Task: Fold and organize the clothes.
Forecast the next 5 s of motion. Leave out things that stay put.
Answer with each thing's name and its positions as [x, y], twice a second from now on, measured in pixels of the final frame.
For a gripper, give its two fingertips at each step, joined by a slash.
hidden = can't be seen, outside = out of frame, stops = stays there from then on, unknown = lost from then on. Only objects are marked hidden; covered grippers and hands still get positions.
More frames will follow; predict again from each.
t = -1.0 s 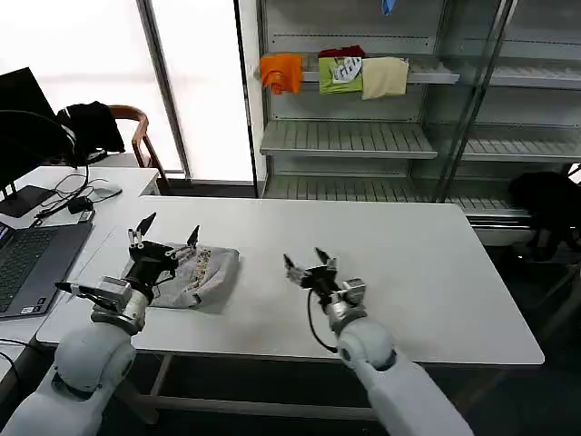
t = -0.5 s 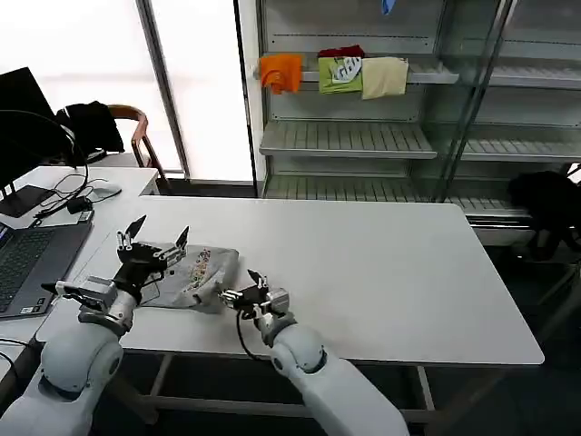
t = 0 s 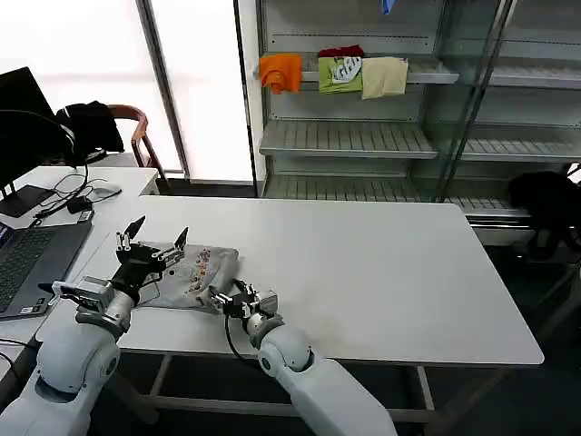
folded gray polo shirt: [182, 276] [182, 275] [192, 276] [256, 276] [279, 278] [284, 279] stops
robot's left gripper: [150, 220]/[186, 228] [150, 221]/[187, 229] [151, 222]/[187, 230] [155, 225]/[191, 234] [157, 227]/[193, 236] [155, 228]/[190, 236] [157, 228]/[193, 237] [158, 229]/[194, 237] [158, 229]/[193, 238] [148, 240]/[184, 247] [130, 280]/[167, 281]
robot's right gripper: [221, 283]/[221, 283] [217, 274]/[217, 274] [236, 271]/[236, 271] [299, 264]/[299, 264] [332, 293]/[360, 286] [352, 275]/[382, 265] [336, 277]/[366, 266] [322, 297]/[349, 284] [331, 299]/[358, 284] [355, 265]/[387, 254] [415, 277]/[452, 273]

